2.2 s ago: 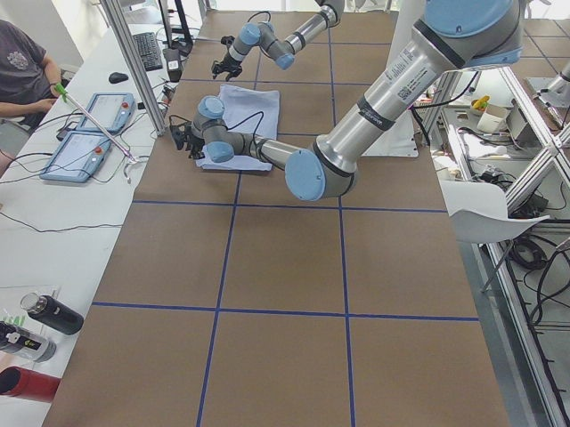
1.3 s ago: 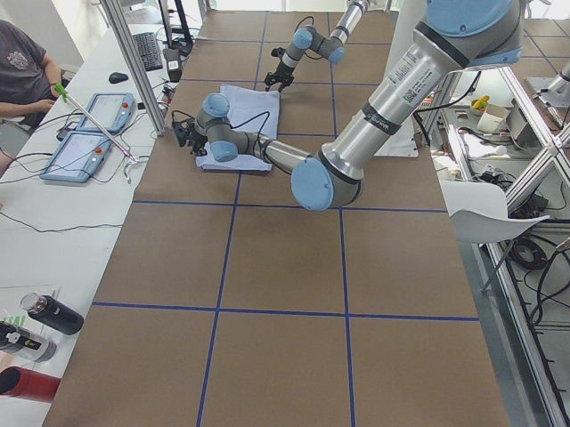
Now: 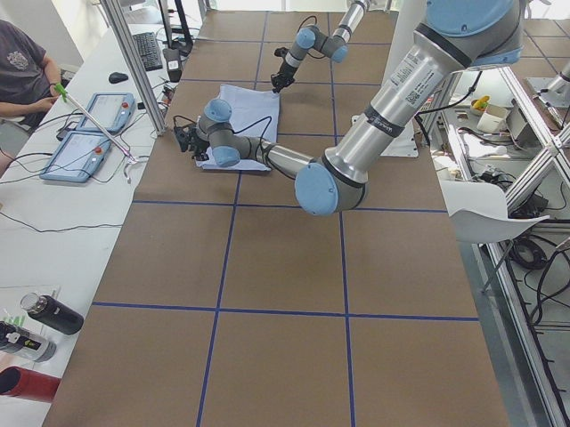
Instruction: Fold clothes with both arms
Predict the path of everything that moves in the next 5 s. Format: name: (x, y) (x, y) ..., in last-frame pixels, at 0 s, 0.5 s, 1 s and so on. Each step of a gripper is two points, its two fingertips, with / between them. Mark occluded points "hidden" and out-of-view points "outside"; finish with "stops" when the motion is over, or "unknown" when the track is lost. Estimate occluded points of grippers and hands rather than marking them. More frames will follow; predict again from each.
light blue shirt: (242, 128) (242, 128) (259, 123) (278, 118) (284, 118) (290, 118) (295, 117) (295, 117) (293, 118) (289, 120) (286, 122)
robot's left gripper: (194, 158)/(191, 151) (195, 160)/(193, 153) (196, 154)/(194, 148) (211, 143)/(209, 135) (238, 139)/(233, 121) (265, 152)/(261, 134) (284, 161)/(280, 146) (286, 163)/(283, 150) (283, 163)/(280, 152) (278, 159)/(277, 158) (253, 160)/(253, 160)
robot's right gripper: (274, 93)/(277, 93) (275, 92)/(276, 92) (289, 87)/(290, 87) (335, 90)/(335, 90) (366, 93)/(369, 91) (329, 87)/(342, 81) (280, 75)/(294, 71) (266, 75)/(280, 71) stops

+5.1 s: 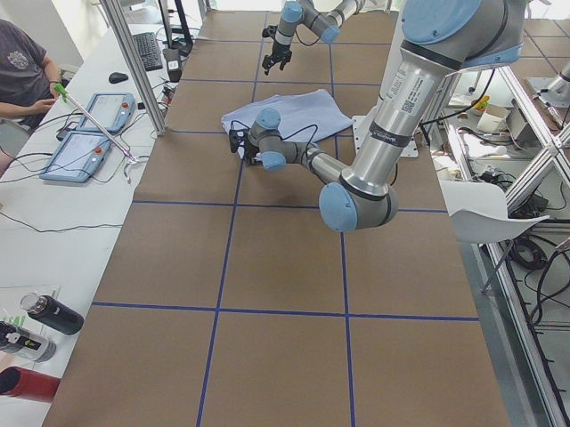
light blue shirt: (285, 122) (276, 126) (268, 130) (260, 134) (260, 134) (260, 134) (260, 134) (260, 134) (260, 134) (262, 134) (270, 133)
robot's left gripper: (245, 160)/(245, 159) (204, 152)/(204, 151) (187, 148)/(187, 143) (185, 142)/(185, 125) (197, 146)/(196, 126) (198, 149)/(197, 129) (198, 148)/(197, 129) (198, 150)/(197, 130) (199, 151)/(198, 131) (202, 150)/(201, 130) (249, 142)/(245, 122)
robot's right gripper: (267, 75)/(280, 71) (267, 76)/(281, 71) (270, 79)/(283, 75) (279, 91)/(292, 85) (299, 106)/(312, 101) (312, 113)/(324, 108) (312, 114)/(324, 109) (309, 115)/(319, 113) (311, 116)/(316, 114) (314, 114)/(314, 114) (324, 110)/(324, 109)

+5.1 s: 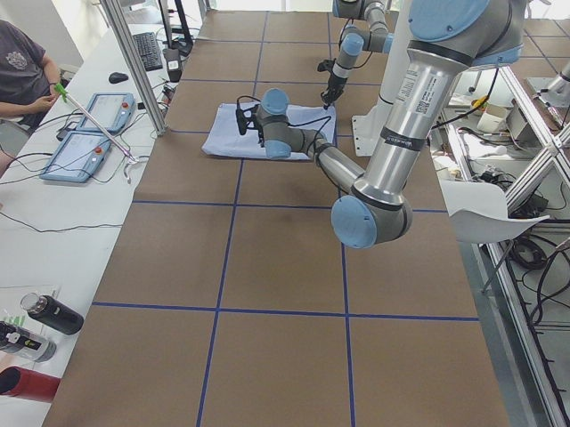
light blue shirt: (272, 133) (274, 131) (275, 129) (275, 129) (275, 129) (275, 129) (272, 129) (268, 128) (264, 129) (259, 130) (255, 131)
robot's left gripper: (259, 142)/(255, 122) (305, 148)/(298, 129) (330, 147)/(320, 131) (339, 152)/(330, 138) (340, 154)/(332, 143) (338, 153)/(334, 147) (335, 143)/(335, 143) (332, 114)/(332, 114) (302, 107)/(301, 107) (269, 112)/(269, 112) (245, 122)/(245, 121)
robot's right gripper: (325, 109)/(326, 109) (327, 108)/(328, 108) (328, 105)/(328, 105) (328, 104)/(328, 104) (328, 104)/(328, 104) (328, 104)/(328, 104) (329, 101)/(329, 101) (324, 91)/(325, 90) (305, 82)/(305, 82) (281, 83)/(281, 83) (257, 90)/(257, 90)

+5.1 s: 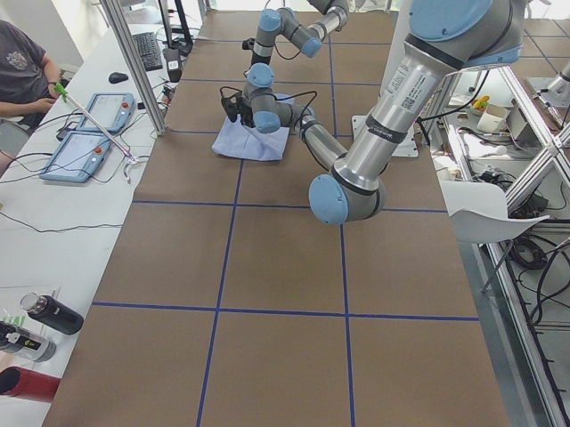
robot's left gripper: (242, 124)/(242, 124) (226, 134)/(226, 134) (219, 139)/(218, 139) (213, 147)/(211, 140) (215, 147)/(211, 127) (225, 155)/(227, 134) (216, 188)/(228, 168) (208, 232)/(226, 212) (228, 262)/(245, 238) (237, 275)/(252, 249) (252, 277)/(264, 248)
robot's right gripper: (253, 92)/(254, 92) (236, 98)/(236, 97) (231, 102)/(232, 102) (222, 100)/(229, 97) (211, 83)/(224, 77) (218, 58)/(228, 51) (236, 37)/(241, 29) (261, 24)/(262, 16) (276, 14)/(275, 7) (289, 9)/(289, 2) (291, 9)/(291, 2)

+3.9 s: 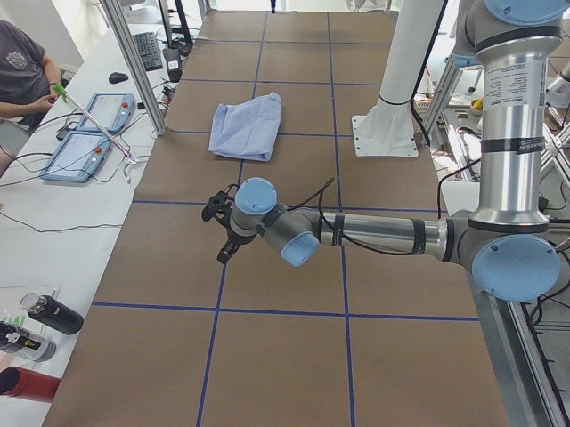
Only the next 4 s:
robot's left gripper: (226, 258)/(244, 235) (235, 273)/(250, 247) (249, 278)/(261, 249) (258, 279)/(272, 251) (258, 286)/(272, 258) (257, 288)/(271, 259) (259, 293)/(272, 264) (263, 300)/(275, 270) (263, 299)/(275, 269)
robot's right gripper: (274, 15)/(273, 8) (288, 10)/(288, 2) stops

